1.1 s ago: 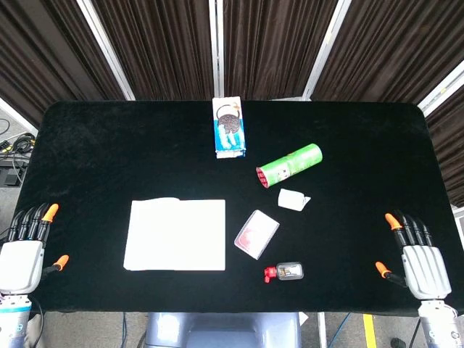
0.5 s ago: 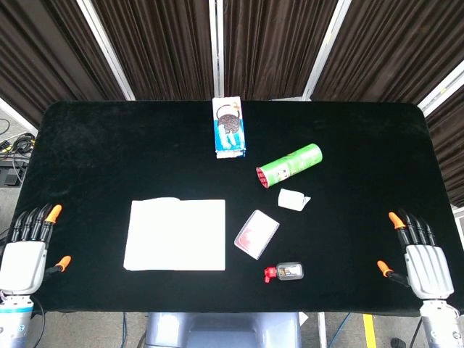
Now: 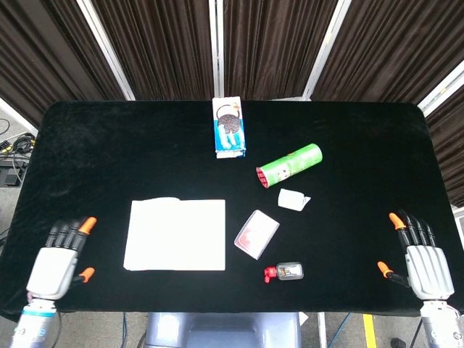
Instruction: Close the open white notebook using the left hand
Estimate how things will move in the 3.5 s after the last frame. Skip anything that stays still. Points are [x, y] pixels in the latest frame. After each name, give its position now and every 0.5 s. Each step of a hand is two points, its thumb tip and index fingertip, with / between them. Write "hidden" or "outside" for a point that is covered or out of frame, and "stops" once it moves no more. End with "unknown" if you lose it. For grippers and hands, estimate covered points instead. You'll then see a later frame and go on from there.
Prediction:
white notebook: [176, 235] [176, 235] [176, 235] [176, 234] [176, 232] [181, 230] [193, 231] [199, 233]
left hand: [93, 269]/[94, 218] [132, 276]/[144, 234] [138, 271]/[150, 233] [138, 270]/[149, 231] [138, 264]/[149, 226] [146, 254]/[160, 219] [158, 244]/[173, 211] [164, 243]/[177, 210]

